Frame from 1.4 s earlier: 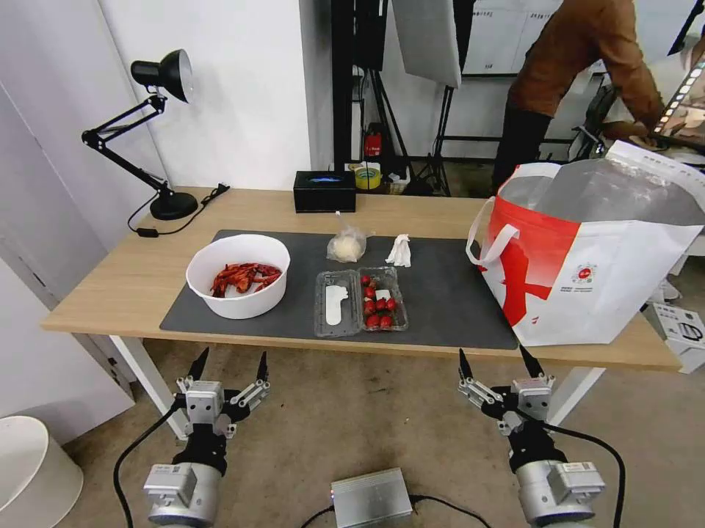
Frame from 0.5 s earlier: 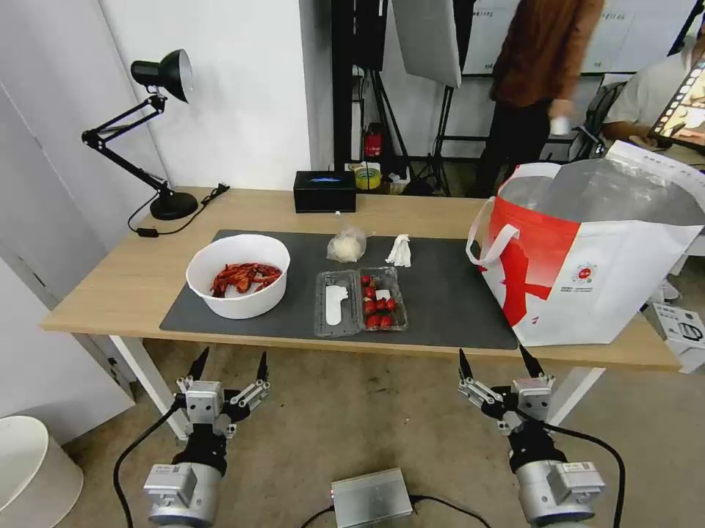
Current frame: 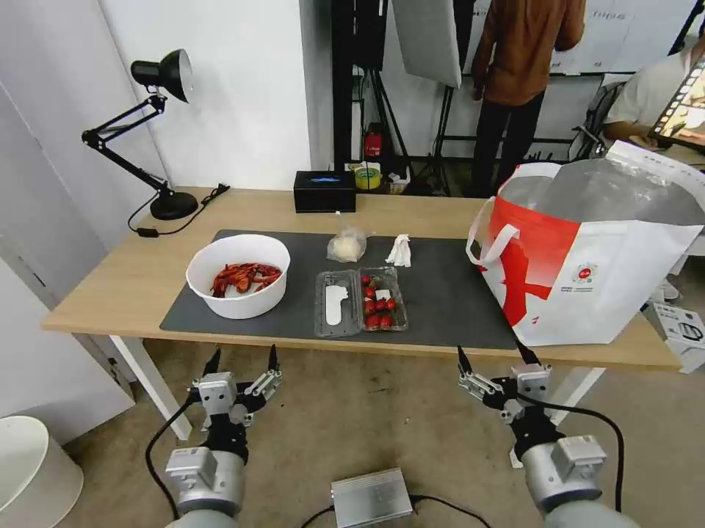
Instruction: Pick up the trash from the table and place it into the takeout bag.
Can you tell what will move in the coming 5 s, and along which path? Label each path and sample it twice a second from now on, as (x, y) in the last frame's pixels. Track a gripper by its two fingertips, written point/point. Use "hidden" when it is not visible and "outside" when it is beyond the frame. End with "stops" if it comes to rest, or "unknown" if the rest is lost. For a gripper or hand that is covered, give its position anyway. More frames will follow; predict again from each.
robot's left gripper: (216, 352)/(273, 347) (221, 367)/(276, 356) (219, 366)/(270, 348) (291, 367)/(319, 331) (327, 343)/(351, 306) (343, 349)/(369, 314) (350, 344)/(375, 309) (352, 342)/(378, 307) (353, 339)/(378, 304) (348, 336)/(372, 300) (342, 334)/(365, 298)
robot's right gripper: (518, 345)/(460, 350) (516, 345)/(460, 356) (516, 336)/(461, 352) (514, 333)/(460, 349) (520, 334)/(465, 349) (526, 334)/(471, 348) (527, 335)/(472, 349) (530, 337)/(474, 350) (530, 340)/(474, 353) (529, 344)/(473, 356) (526, 347)/(471, 360)

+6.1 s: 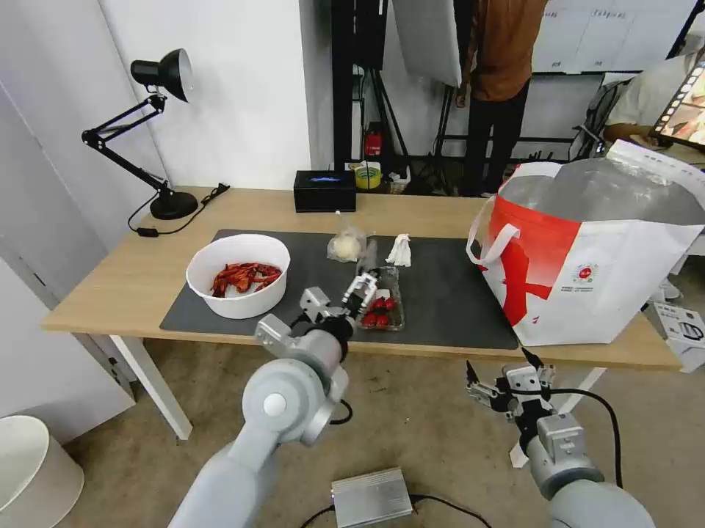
robot's left gripper: (356, 307)/(376, 269) (356, 316)/(386, 286) (343, 272)/(364, 270) (381, 293)/(381, 293) (375, 309)/(375, 309) (377, 312)/(377, 312) (389, 311)/(390, 311) (375, 310)/(375, 310) stops
robot's right gripper: (524, 352)/(469, 364) (525, 349)/(469, 362) (529, 347)/(472, 360) (530, 346)/(473, 359) (529, 345)/(472, 357) (520, 336)/(466, 339) (506, 324)/(461, 312) (488, 311)/(451, 292) (471, 292)/(439, 266) (448, 287)/(416, 263) (429, 272)/(397, 249)

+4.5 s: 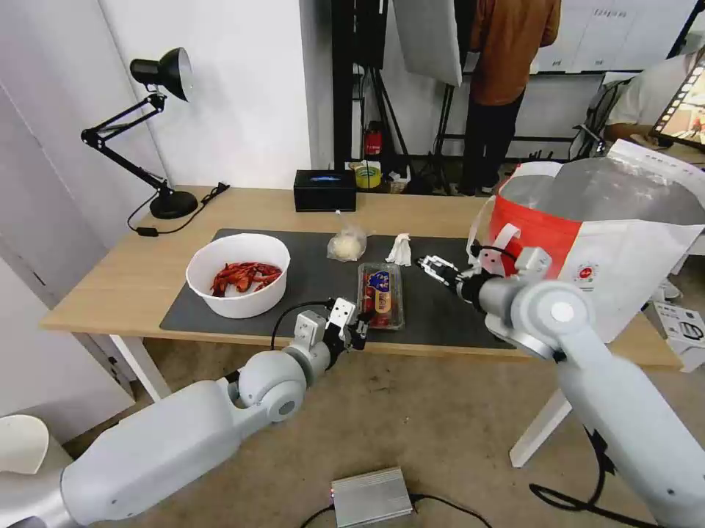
robot's left gripper: (372, 314)/(372, 314) (372, 314)/(372, 315) (372, 315)/(373, 315) (370, 314)/(371, 314) (371, 314)/(371, 314) (372, 315)/(372, 315) (371, 313)/(372, 313) (372, 313)/(372, 313) (372, 314)/(372, 314) (373, 310)/(373, 310) (369, 297)/(378, 300)
robot's right gripper: (448, 287)/(416, 263) (429, 272)/(397, 249) (421, 275)/(389, 252) (417, 282)/(384, 260) (407, 284)/(372, 263) (403, 286)/(368, 266) (396, 287)/(362, 267) (392, 286)/(357, 265) (393, 287)/(359, 267) (385, 286)/(369, 276) (381, 281)/(381, 281)

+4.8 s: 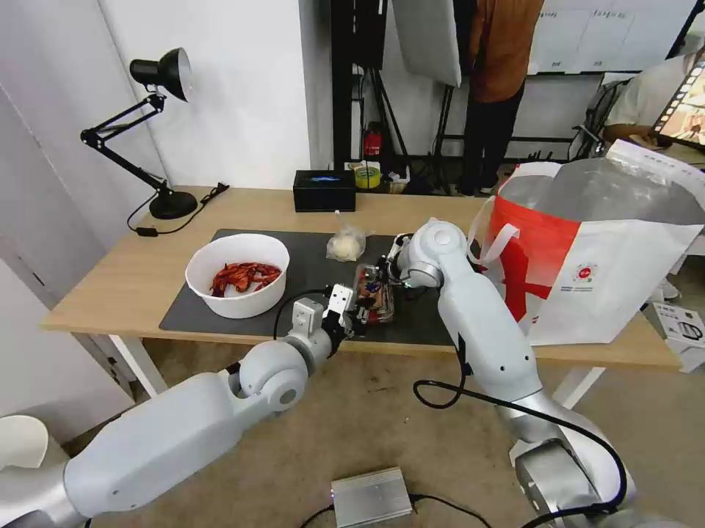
clear plastic clamshell box of tomatoes: (373, 294) (379, 294) (384, 289) (388, 261) (407, 208) (469, 167) (527, 154) (571, 159) (585, 177) (580, 194) hidden
robot's left gripper: (373, 301)/(374, 301) (359, 286)/(381, 294) (309, 275)/(352, 287) (274, 291)/(320, 302) (258, 300)/(305, 309) (265, 307)/(311, 314) (263, 310)/(309, 318) (263, 315)/(310, 323) stops
robot's right gripper: (382, 283)/(377, 279) (382, 280)/(382, 280) (391, 271)/(391, 271) (388, 244)/(388, 244) (412, 175)/(411, 175) (476, 136)/(476, 136) (550, 124)/(549, 124) (591, 131)/(591, 130) (611, 163)/(610, 163) (600, 184)/(600, 183) (606, 191)/(594, 174)

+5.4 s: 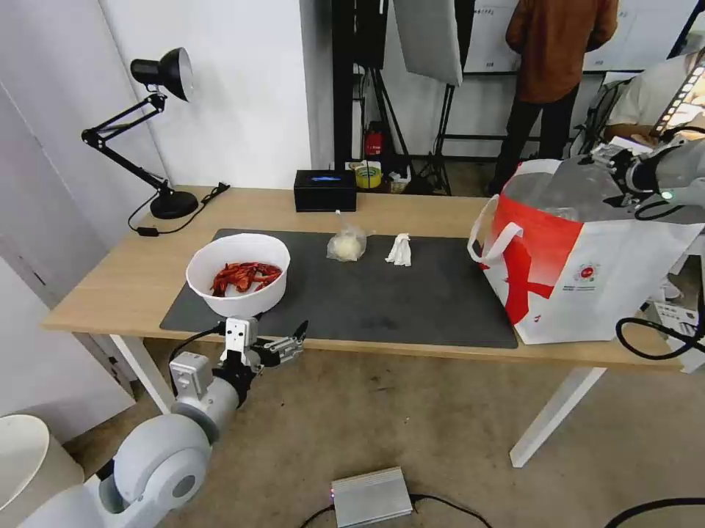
robot's left gripper: (259, 315)/(307, 323) (257, 317)/(305, 324) (244, 312)/(292, 318) (230, 318)/(280, 322) (215, 328)/(267, 331) (208, 337)/(259, 338) (210, 340)/(261, 341) (210, 342)/(261, 343) (222, 340)/(271, 343) (214, 338)/(265, 340) (212, 337)/(263, 338)
robot's right gripper: (611, 198)/(586, 162) (575, 179)/(546, 139) (526, 169)/(477, 173) (521, 221)/(469, 244) (515, 300)/(466, 316) (510, 346)/(461, 358) (515, 352)/(465, 362) (512, 356)/(461, 367) (483, 302)/(436, 311) (446, 256)/(403, 262) (430, 242)/(388, 246)

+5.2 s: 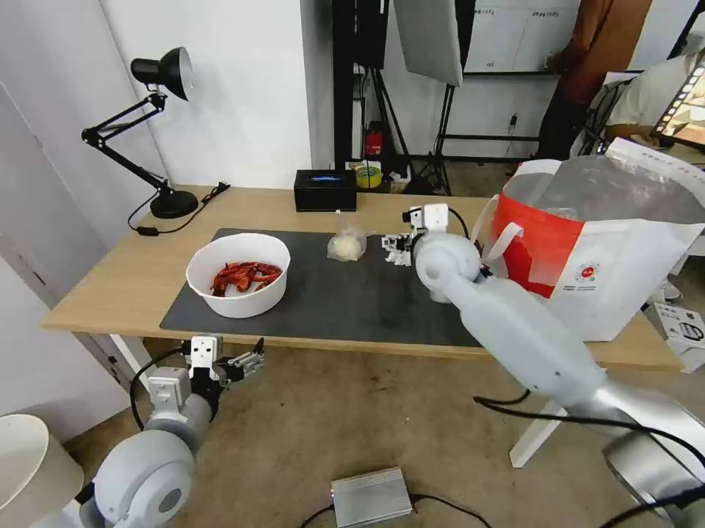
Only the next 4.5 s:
crumpled white tissue: (399, 251) (399, 251) (399, 251) (398, 254) (397, 257) (394, 260) (398, 256) (422, 220) (479, 150) (586, 157)
robot's right gripper: (429, 240)/(387, 243) (428, 225)/(389, 227) (419, 229)/(381, 232) (420, 237)/(383, 240) (417, 246)/(384, 249) (406, 252)/(391, 252) (399, 244)/(398, 244) (407, 194)/(406, 194) (453, 121)/(452, 121) (576, 140)/(575, 139)

